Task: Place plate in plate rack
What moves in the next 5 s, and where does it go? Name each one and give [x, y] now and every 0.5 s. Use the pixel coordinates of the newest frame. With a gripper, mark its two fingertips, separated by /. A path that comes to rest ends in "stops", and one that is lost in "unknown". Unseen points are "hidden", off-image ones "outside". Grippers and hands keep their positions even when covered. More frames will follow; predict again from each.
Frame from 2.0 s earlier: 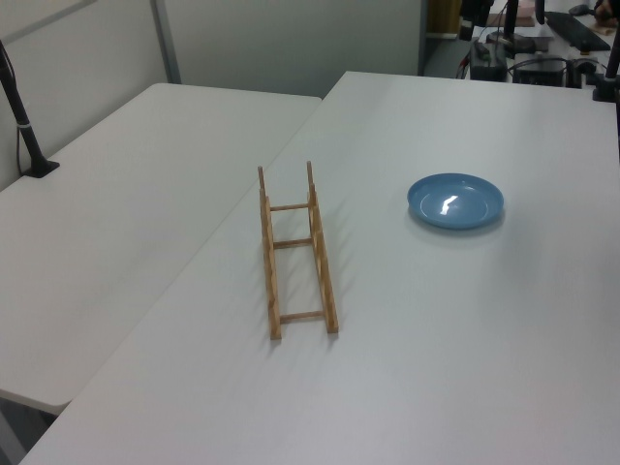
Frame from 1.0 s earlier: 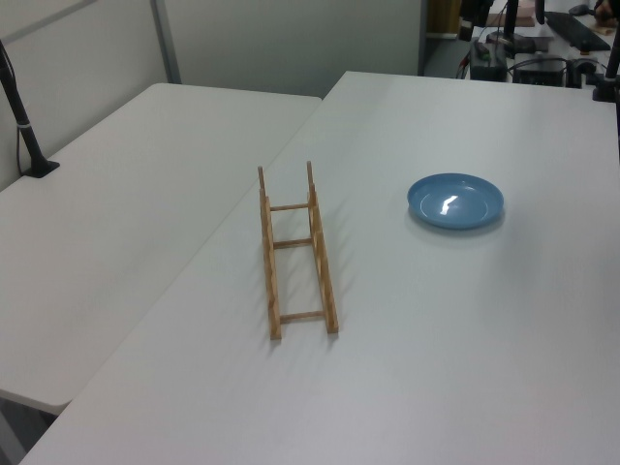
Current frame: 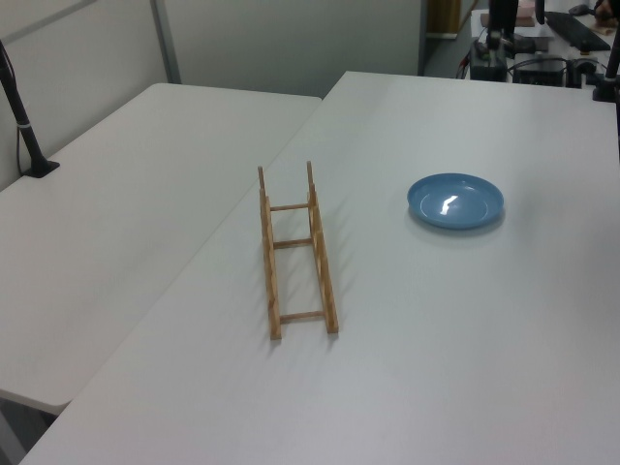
blue plate: [455, 201] [455, 201] [455, 201] [455, 201] [456, 199] [448, 194] [432, 168] [401, 119] [348, 85] [308, 96] [282, 121]
gripper: [493, 35]/[492, 50] [514, 95]/[506, 108] [509, 143]/[493, 153] [492, 168]/[473, 178] [481, 177]/[472, 182] [473, 176]/[472, 177] [456, 146]/[455, 146] [436, 98]/[435, 98] [372, 58]/[371, 58] [341, 67]/[340, 67] [326, 103]/[324, 104]

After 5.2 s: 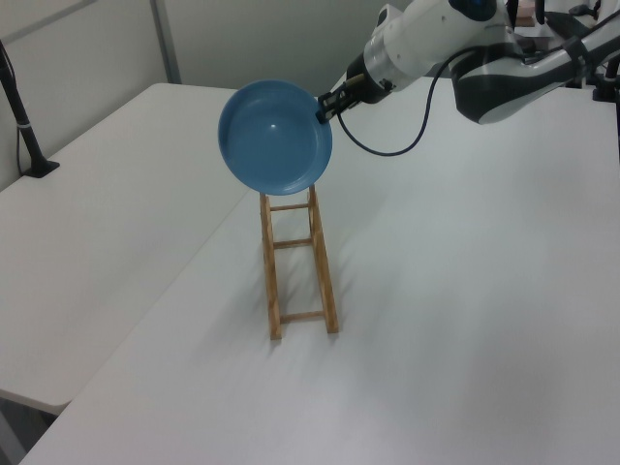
blue plate: [275, 138] [278, 152] [284, 164] [287, 181] [292, 200] [302, 214] [296, 207] [288, 198] stops
wooden plate rack: [295, 252] [295, 252] [295, 252] [295, 252] [292, 252] [292, 253] [287, 252] [281, 252] [276, 251] stops
gripper: [322, 117]/[321, 118] [328, 135]/[326, 136] [334, 144]/[332, 145] [335, 157]/[333, 159] [337, 166]/[333, 168] [345, 162]/[327, 173] [348, 166]/[325, 180] [339, 181]/[336, 182] [338, 181]/[336, 182] [338, 183]/[336, 184] [340, 195]/[338, 195]

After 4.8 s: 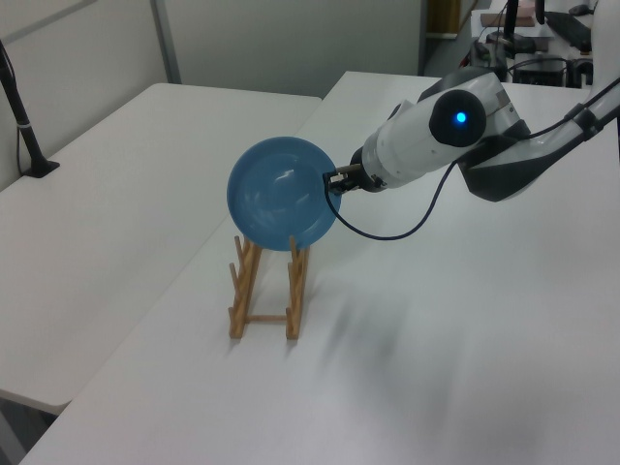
blue plate: [284, 194] [286, 197] [281, 194] [280, 192] [282, 196] [281, 197] [280, 200] [278, 215] [274, 227] [276, 226] [279, 224]
gripper: [339, 189]/[337, 190] [342, 199]/[340, 199] [338, 197]/[335, 197] [337, 197]/[335, 197] [340, 204]/[337, 204] [339, 209]/[336, 208] [336, 214]/[333, 214] [341, 233]/[328, 230] [354, 230]/[311, 219] [353, 200]/[304, 183] [370, 134]/[321, 117]

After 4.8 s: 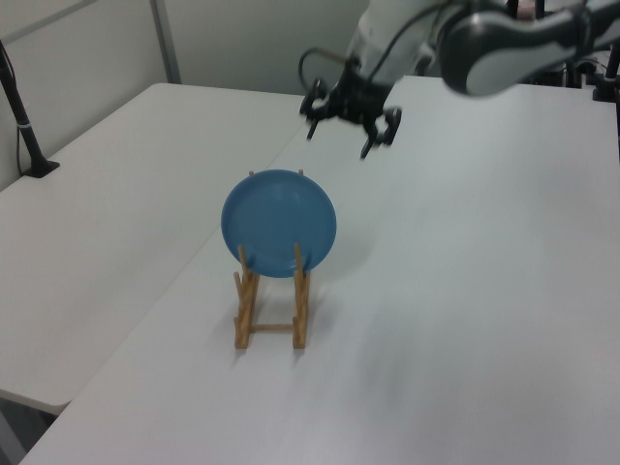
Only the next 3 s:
gripper: [360, 155]/[312, 137] [378, 121]/[329, 106] [405, 100]/[357, 94] [464, 46]/[422, 53] [479, 30]/[455, 45] [483, 23]/[466, 38] [481, 23]/[468, 39]

